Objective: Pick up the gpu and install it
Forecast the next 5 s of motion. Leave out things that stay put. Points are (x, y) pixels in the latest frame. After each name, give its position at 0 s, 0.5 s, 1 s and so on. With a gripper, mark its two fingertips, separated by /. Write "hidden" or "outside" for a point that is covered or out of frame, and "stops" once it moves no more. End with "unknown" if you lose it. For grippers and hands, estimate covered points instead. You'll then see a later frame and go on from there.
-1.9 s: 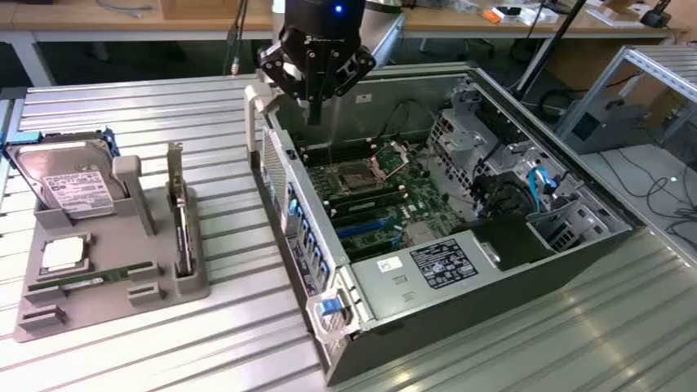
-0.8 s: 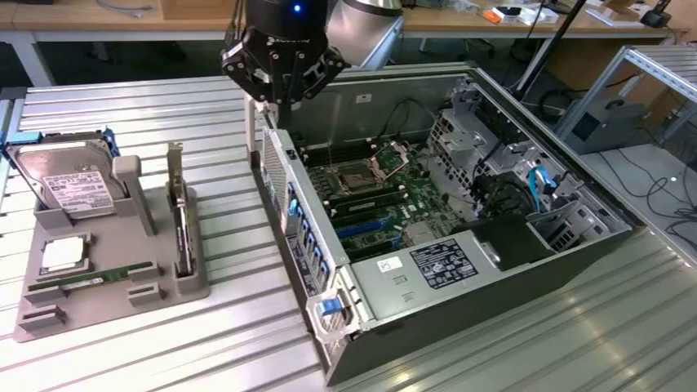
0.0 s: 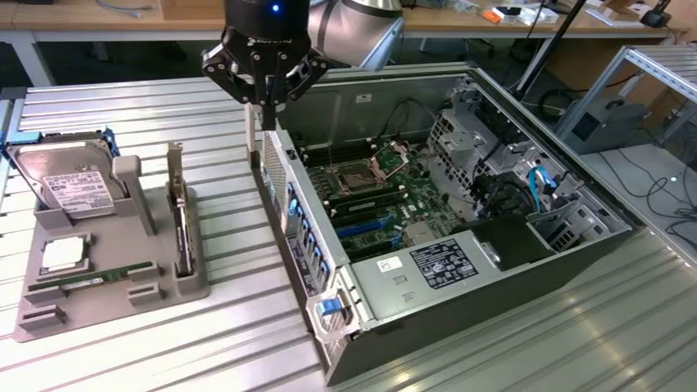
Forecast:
gripper: (337, 118)/(337, 118) (330, 118)/(330, 118) (325, 118)/(325, 118) (318, 119)/(317, 119) (311, 119)/(311, 119) (303, 120)/(302, 120) (298, 120)/(297, 120) (290, 121)/(290, 121) (284, 121)/(283, 121) (275, 122)/(275, 122) (267, 122)/(266, 123)

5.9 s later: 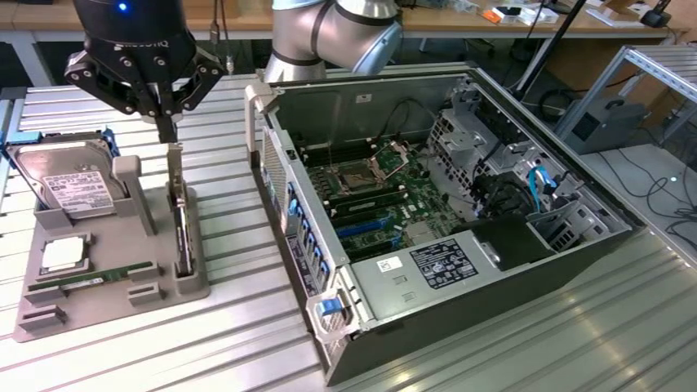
gripper: (251, 124)/(251, 124) (251, 124)/(250, 124) (251, 124)/(250, 124) (255, 124)/(247, 124) (264, 122)/(237, 124) (262, 124)/(234, 125) (258, 128)/(230, 129) (254, 131)/(227, 132) (252, 134)/(224, 136) stops

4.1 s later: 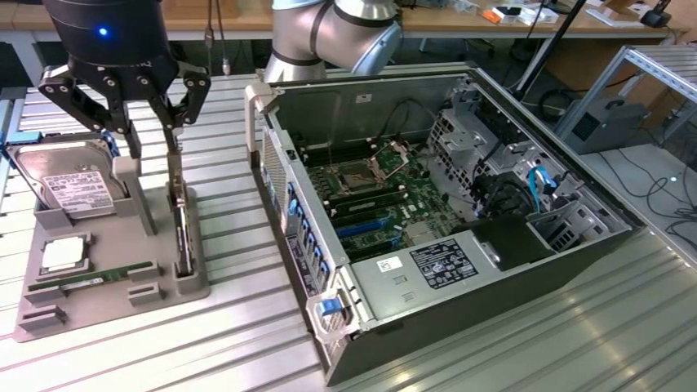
gripper: (251, 135)/(224, 136) (251, 138)/(223, 139) (250, 140)/(223, 141) (252, 144)/(225, 146) (254, 146)/(227, 147) (254, 150)/(228, 151) (255, 158)/(229, 159) (259, 161)/(233, 163) (261, 164)/(235, 166) stops

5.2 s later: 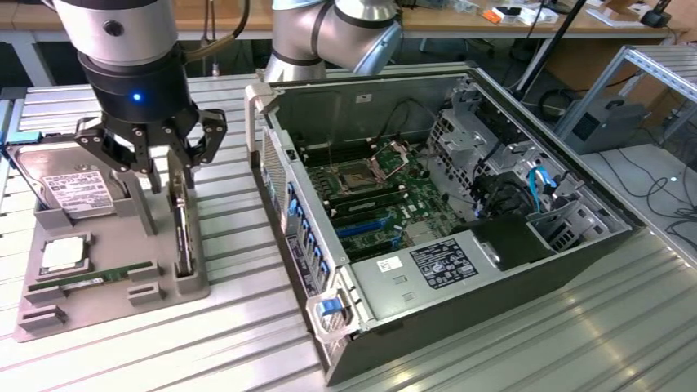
gripper: (263, 168)/(237, 170) (262, 171)/(237, 173) (262, 174)/(237, 176) (263, 179)/(238, 181) (263, 182)/(238, 184) (263, 185)/(238, 187) (263, 188)/(239, 190) (264, 190)/(239, 192) (264, 193)/(240, 195) (265, 196)/(241, 199) (265, 199)/(242, 201)

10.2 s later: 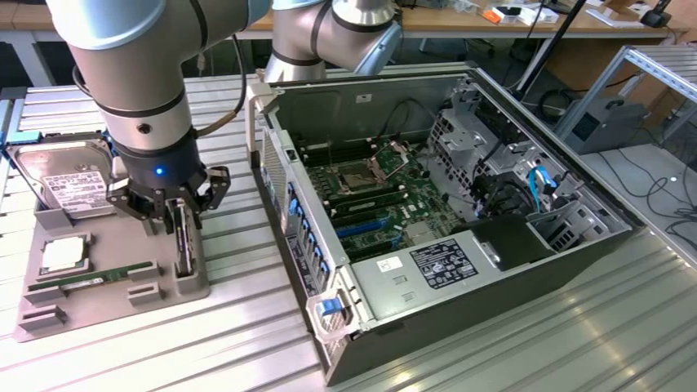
graphics card: (181, 216) (182, 216) (182, 216) (182, 216) (182, 215) (182, 213) (181, 211) (180, 208) (180, 205) (178, 200) (178, 197)
gripper: (265, 210)/(243, 212) (260, 211)/(248, 212) (260, 211)/(248, 212) (260, 211)/(248, 212) (260, 211)/(248, 212) (260, 207)/(248, 209) (259, 204)/(247, 206) (259, 201)/(247, 202) (259, 197)/(246, 198) (258, 192)/(246, 193) (258, 187)/(245, 188)

